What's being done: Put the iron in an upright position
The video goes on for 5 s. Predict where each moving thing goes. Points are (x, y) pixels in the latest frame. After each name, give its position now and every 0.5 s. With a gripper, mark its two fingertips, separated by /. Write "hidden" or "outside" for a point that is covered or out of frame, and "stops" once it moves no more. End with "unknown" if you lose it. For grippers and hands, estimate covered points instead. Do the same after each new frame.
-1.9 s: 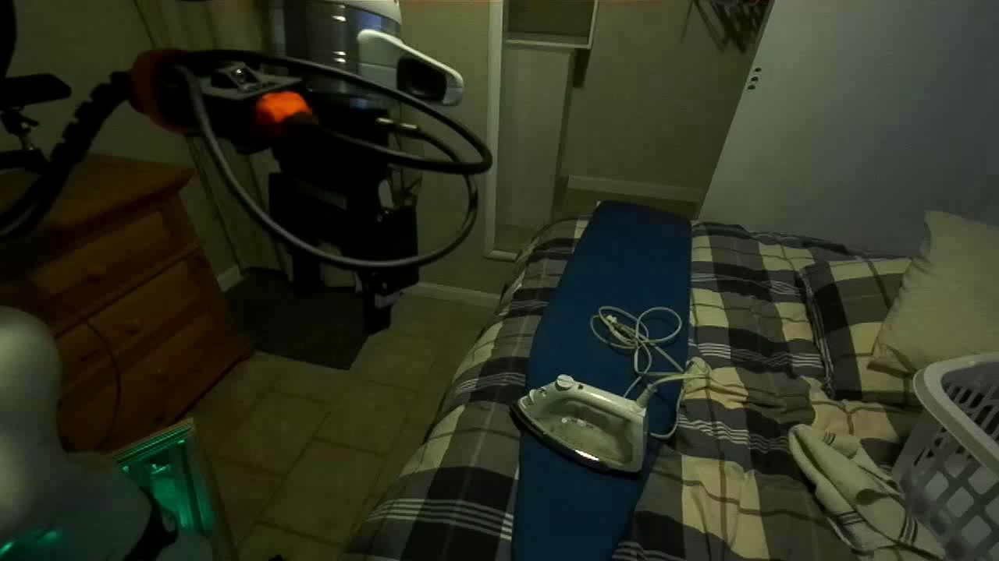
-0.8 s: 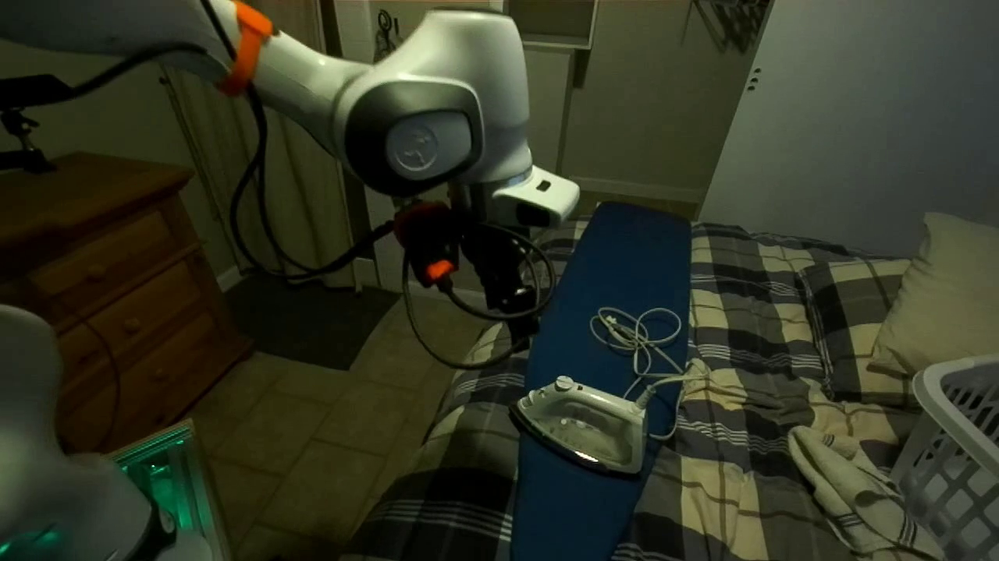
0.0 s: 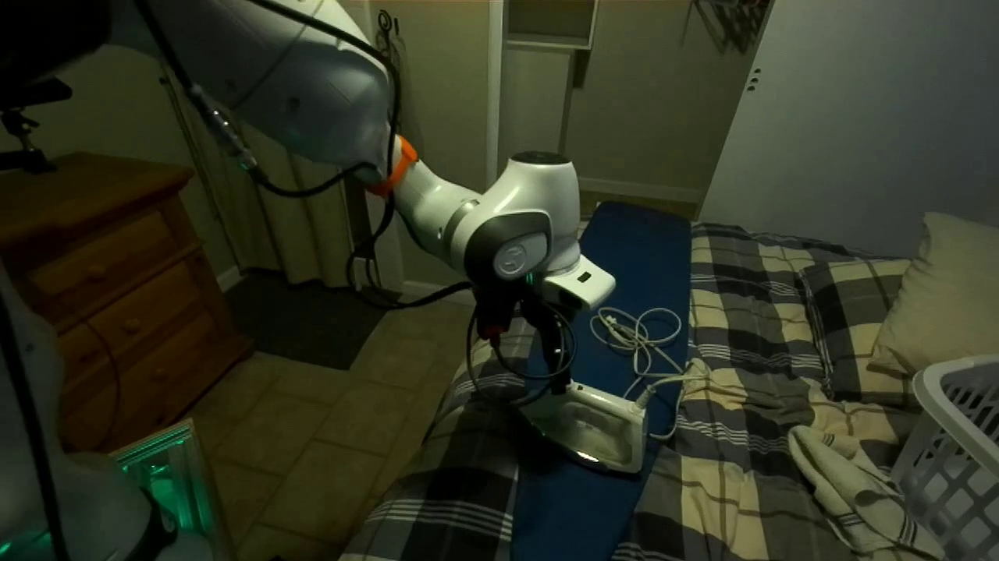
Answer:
gripper: (560, 390)/(550, 352) (582, 404)/(571, 368) (582, 410)/(575, 379) (564, 412)/(560, 378) (551, 412)/(548, 384) (549, 408)/(547, 391) (542, 405)/(541, 387) (549, 394)/(546, 371) (553, 410)/(540, 374) (566, 412)/(550, 385) (566, 408)/(555, 391)

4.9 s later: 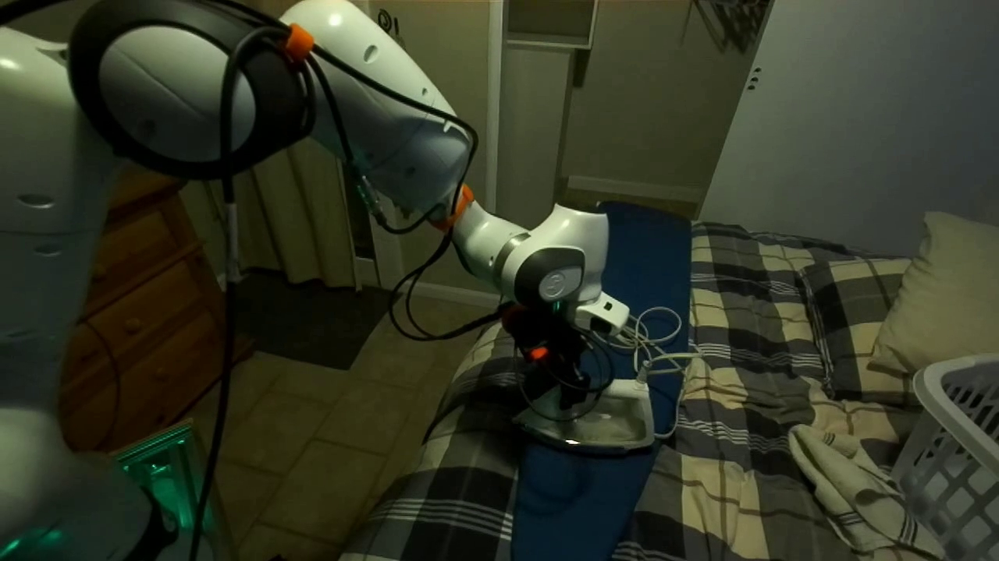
white clothes iron: (592, 416) (581, 423) (571, 430) (570, 428) (548, 402) (546, 393) (545, 385) (546, 386) (568, 401) (584, 410) (587, 412)
gripper: (566, 409)/(555, 391) (562, 411)/(554, 394) (550, 417)/(547, 398) (548, 414)/(549, 394) (535, 388)/(540, 368) (529, 366)/(536, 347) (527, 374)/(535, 355) (528, 374)/(536, 355) (544, 385)/(555, 368) (563, 393)/(575, 378) (568, 389)/(582, 376)

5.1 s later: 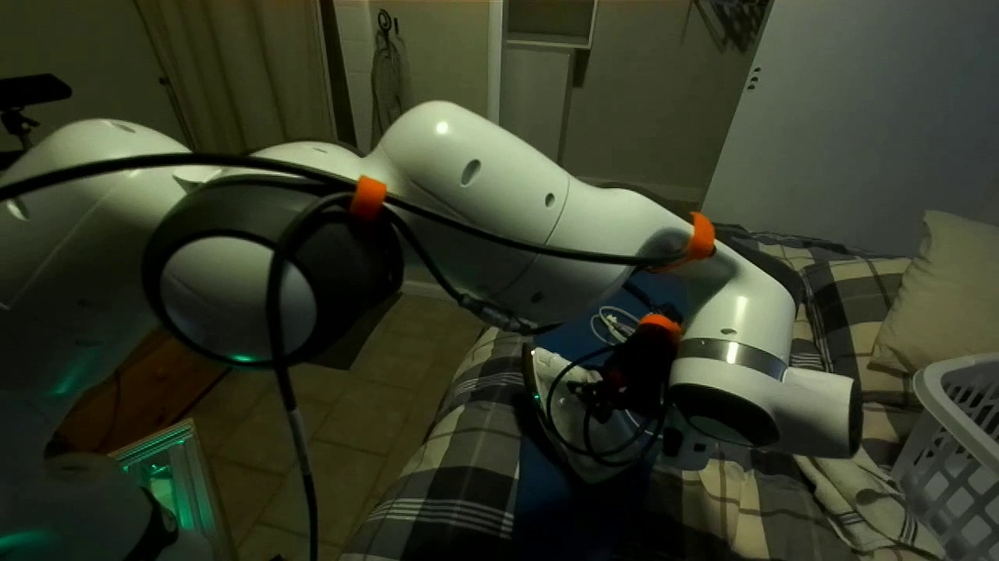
white clothes iron: (589, 415) (591, 407) (597, 421) (593, 430) (592, 431) (586, 428) (576, 421) (564, 404) (560, 395) (558, 389) (558, 385)
gripper: (569, 390)/(583, 377) (565, 379)/(579, 366) (571, 393)/(585, 379) (573, 415)/(584, 396) (578, 429)/(589, 399) (573, 418)/(576, 406) (565, 411)/(565, 411) (556, 391)/(556, 391) (558, 388)/(558, 388) (556, 369)/(556, 369) (552, 374)/(552, 374)

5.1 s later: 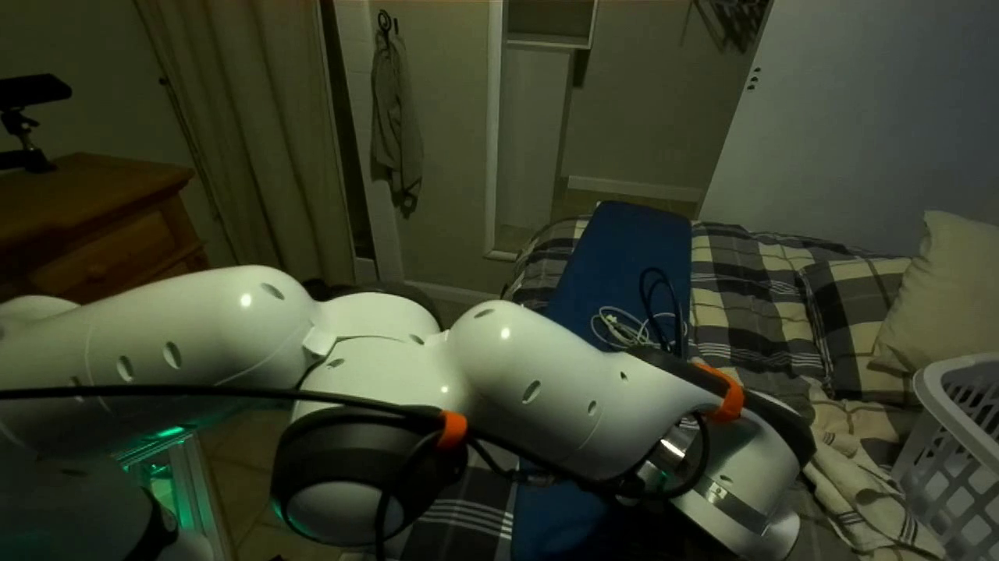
white clothes iron: (559, 385) (565, 388) (559, 400) (559, 410) (557, 416) (568, 419) (588, 421) (601, 424) stops
gripper: (551, 378)/(551, 378) (554, 386)/(554, 386) (557, 394)/(557, 394) (561, 407)/(561, 407) (571, 415)/(571, 415) (579, 420)/(579, 420) (589, 437)/(603, 429) (590, 463)/(621, 443) (606, 485)/(634, 454) (645, 494)/(665, 451) (685, 468)/(697, 418)

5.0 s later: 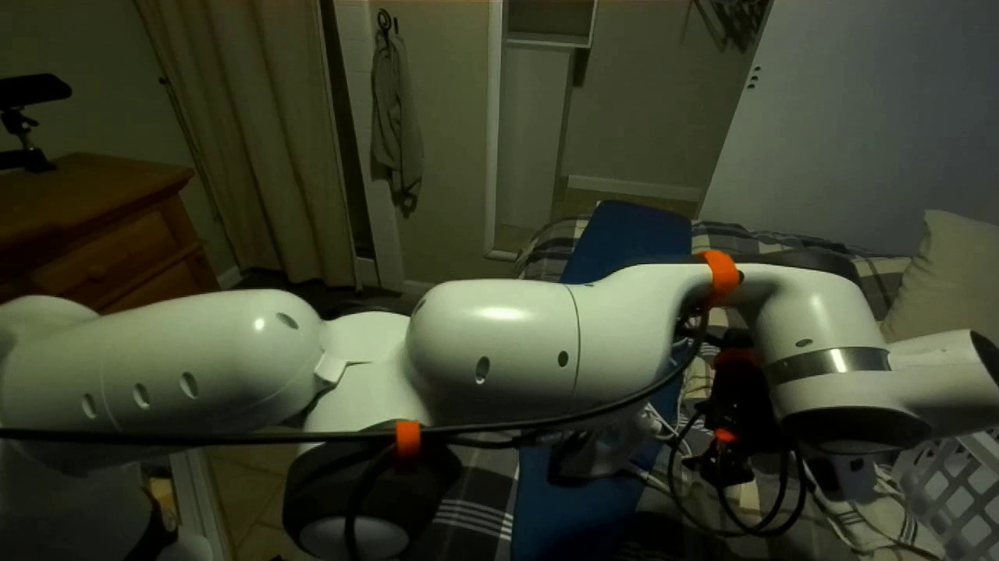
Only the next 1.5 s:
gripper: (685, 468)/(697, 418) (700, 432)/(701, 378) (684, 397)/(680, 346) (669, 387)/(662, 340)

